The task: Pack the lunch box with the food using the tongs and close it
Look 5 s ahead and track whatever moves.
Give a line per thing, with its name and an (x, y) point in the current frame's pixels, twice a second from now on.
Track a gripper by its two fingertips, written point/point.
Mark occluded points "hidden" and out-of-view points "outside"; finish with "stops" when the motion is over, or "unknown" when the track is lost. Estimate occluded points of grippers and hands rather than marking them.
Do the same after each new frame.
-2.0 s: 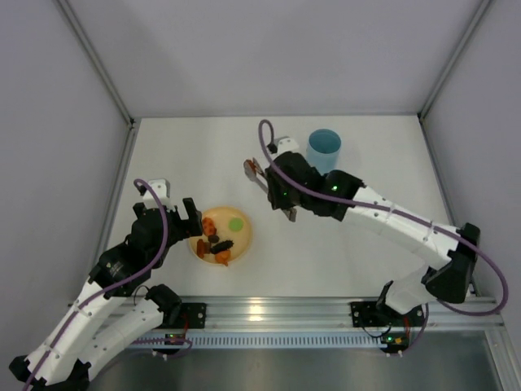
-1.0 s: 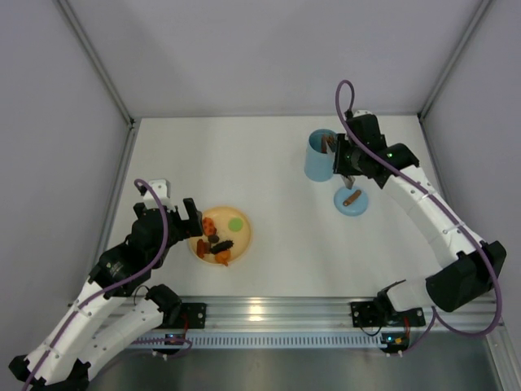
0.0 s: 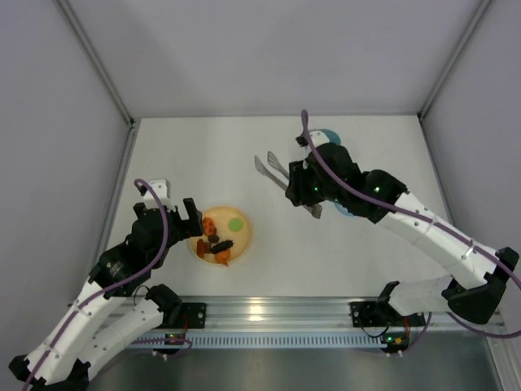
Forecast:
metal tongs: (287, 182) (246, 218) (231, 231) (226, 235) (223, 238) (226, 235) (232, 227) (246, 212) (285, 175) (322, 157) (336, 150)
orange chicken wing: (208, 226) (208, 226) (208, 226) (208, 226) (208, 226) (212, 223) (217, 214) (230, 198) (270, 163) (306, 156) (322, 154)
right gripper: (287, 193)/(296, 181) (246, 227)/(255, 217) (229, 239)/(238, 230) (223, 242)/(232, 233) (222, 243)/(229, 236) (225, 240)/(232, 234) (231, 233)/(238, 226) (245, 219)/(252, 212) (283, 183)/(292, 176) (318, 164)/(329, 158) (331, 158)/(343, 151)

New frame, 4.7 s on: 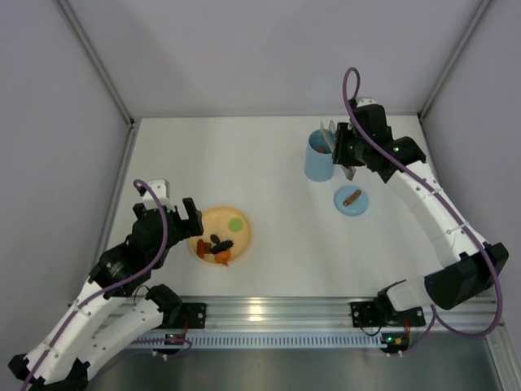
metal tongs: (339, 148) (333, 151) (277, 212) (257, 250) (254, 268) (253, 271) (252, 272) (252, 271) (253, 269) (256, 253) (276, 214)
orange fried drumstick: (222, 257) (222, 257) (222, 257) (222, 257) (223, 257) (223, 257) (223, 257) (223, 256) (225, 253) (228, 233) (251, 192)
right gripper: (334, 156)/(346, 150) (328, 160)/(341, 152) (277, 221)/(286, 209) (258, 258)/(264, 246) (254, 276)/(261, 264) (252, 279)/(260, 267) (251, 280)/(259, 269) (252, 278)/(258, 269) (253, 274)/(259, 267) (257, 259)/(263, 251) (276, 221)/(283, 213)

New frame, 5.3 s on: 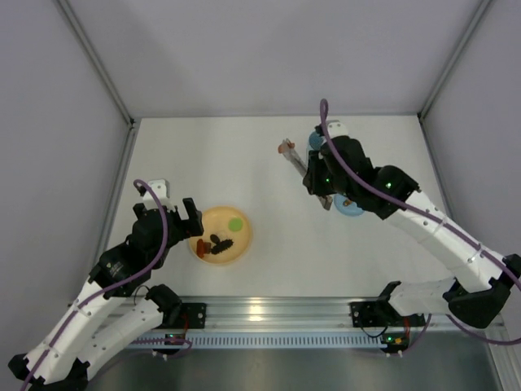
metal tongs: (306, 172) (328, 161) (336, 164) (338, 164) (296, 193) (260, 230) (251, 241) (248, 248) (244, 247) stops
orange fried drumstick: (286, 147) (313, 139) (320, 147) (322, 151) stops
right gripper: (304, 181)/(313, 173) (325, 169)/(335, 163) (331, 170)/(342, 165) (333, 171)/(346, 165) (295, 203)/(305, 192) (261, 238)/(267, 226) (252, 249)/(257, 236) (249, 255)/(253, 242) (246, 255)/(250, 242) stops

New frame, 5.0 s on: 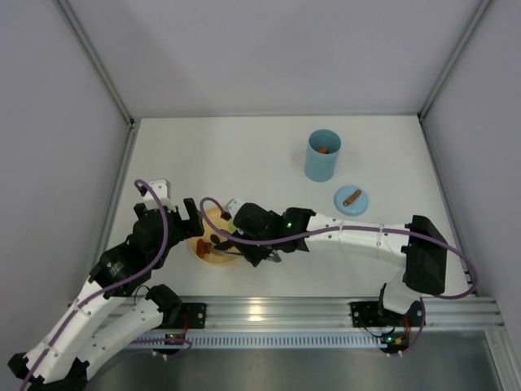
metal tongs: (243, 248) (244, 249) (247, 251) (251, 250) (255, 251) (256, 251) (254, 247) (270, 219) (319, 163) (338, 153) (339, 153)
black spiky sea cucumber: (225, 245) (225, 245) (227, 244) (231, 244) (232, 245) (233, 245) (232, 239) (248, 207) (301, 141) (326, 135) (326, 140)
right gripper: (245, 256)/(249, 243) (246, 256)/(250, 244) (247, 257)/(252, 246) (251, 255)/(255, 247) (254, 255)/(258, 248) (255, 255)/(259, 248) (254, 251)/(259, 243) (270, 225)/(276, 217) (317, 172)/(327, 164) (334, 159)/(344, 155) (335, 159)/(346, 155)

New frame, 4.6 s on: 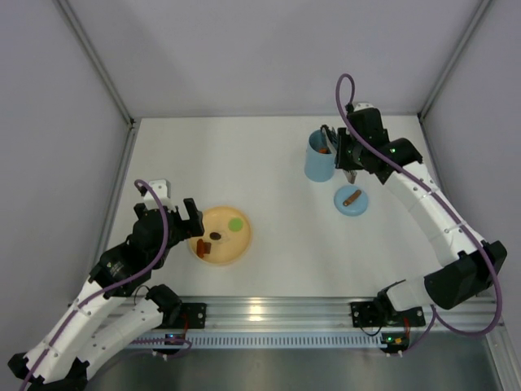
metal tongs: (339, 152) (339, 153) (339, 153) (302, 177) (256, 222) (240, 239) (235, 240) (234, 241) (236, 240) (239, 234) (273, 206)
black spiky sea cucumber: (328, 134) (325, 142) (322, 151) stops
small dark oval food piece: (215, 236) (215, 236) (215, 236) (215, 236) (215, 236) (215, 236) (215, 236) (215, 236) (217, 231) (220, 221) (253, 188)
right gripper: (335, 159)/(345, 155) (335, 160)/(346, 155) (335, 160)/(348, 155) (299, 187)/(311, 177) (257, 231)/(264, 218) (240, 248)/(247, 235) (235, 248)/(241, 235) (234, 248)/(240, 237) (235, 245)/(241, 237) (239, 239)/(245, 231) (272, 213)/(279, 205)

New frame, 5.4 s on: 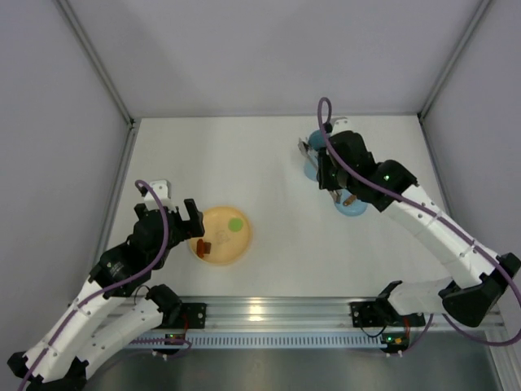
metal tongs: (320, 168) (338, 157) (342, 157) (328, 166) (282, 200) (258, 226) (254, 230) (253, 233) (251, 234) stops
small dark oval food piece: (305, 145) (327, 136) (329, 140) (323, 151) hidden (323, 151) stops
right gripper: (317, 176)/(327, 169) (335, 165)/(344, 160) (336, 164)/(348, 159) (322, 174)/(335, 166) (280, 210)/(290, 198) (257, 235)/(266, 223) (252, 238)/(261, 226) (250, 240)/(259, 229) (248, 241)/(257, 231) stops

